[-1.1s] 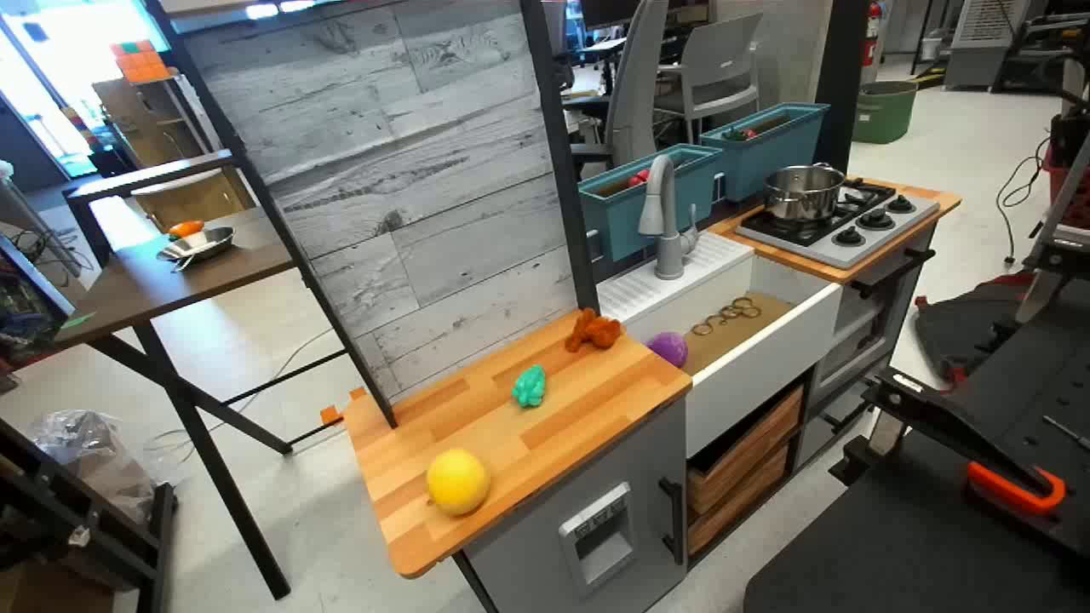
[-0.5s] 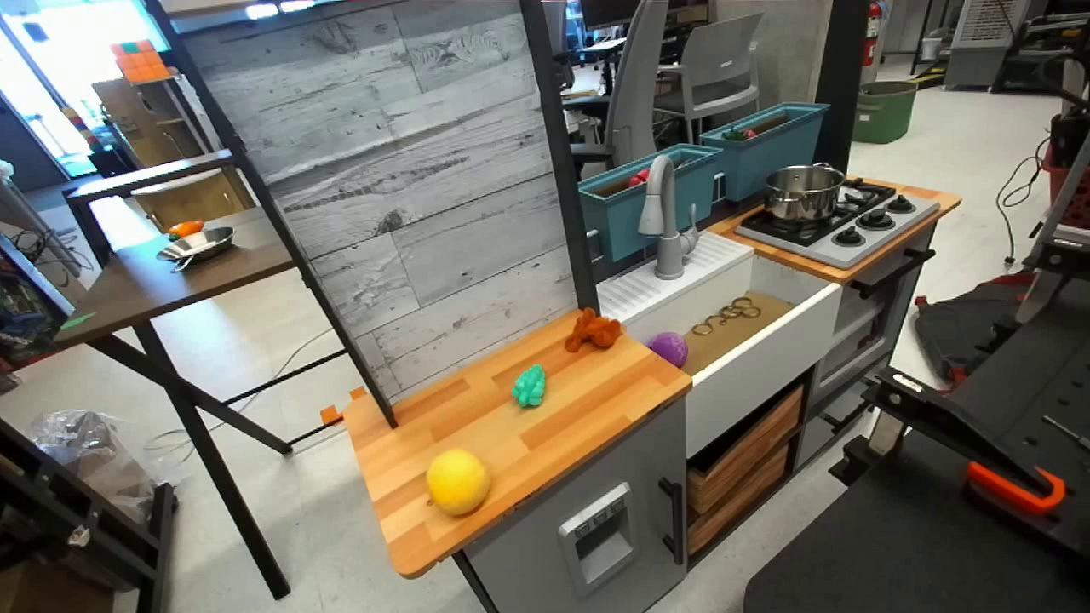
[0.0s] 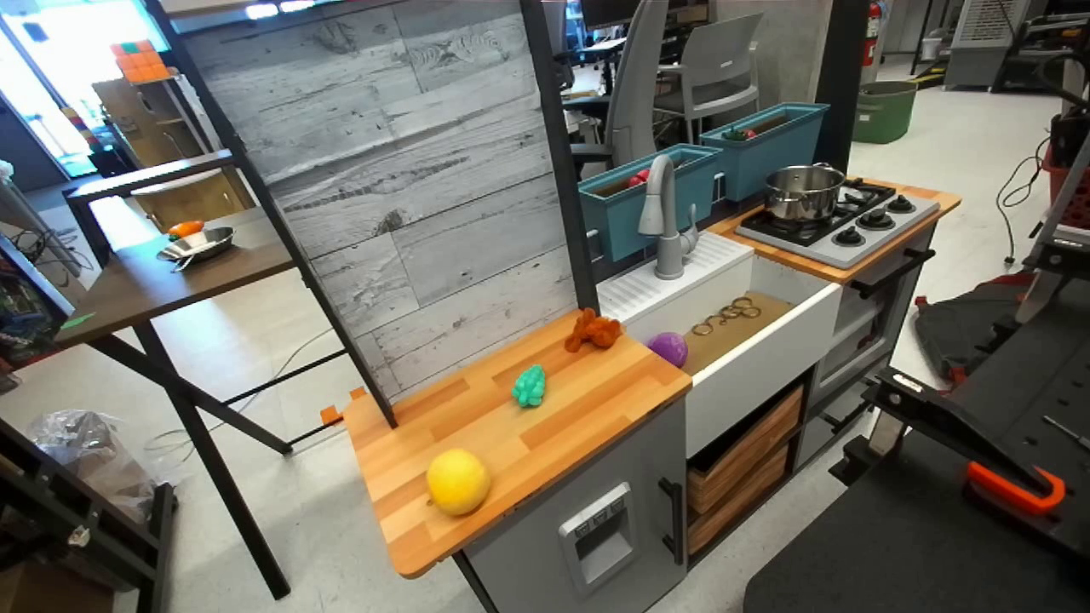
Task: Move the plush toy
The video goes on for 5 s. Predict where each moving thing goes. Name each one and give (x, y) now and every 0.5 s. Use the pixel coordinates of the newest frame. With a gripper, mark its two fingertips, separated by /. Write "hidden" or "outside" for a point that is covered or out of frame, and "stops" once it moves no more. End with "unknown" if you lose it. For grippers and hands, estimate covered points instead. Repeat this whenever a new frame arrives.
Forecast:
brown plush toy: (593, 330) (593, 330) (593, 330) (593, 330) (593, 330) (593, 330) (593, 330) (591, 331) (593, 332) (627, 329) (660, 360)
gripper: outside outside outside (864, 158)/(804, 190) (718, 244)/(659, 270) (650, 285)/(596, 309) (625, 307)/(572, 327) (614, 334)/(583, 346) (588, 334)/(579, 338) (631, 337)/(623, 341) (664, 363)/(656, 368)

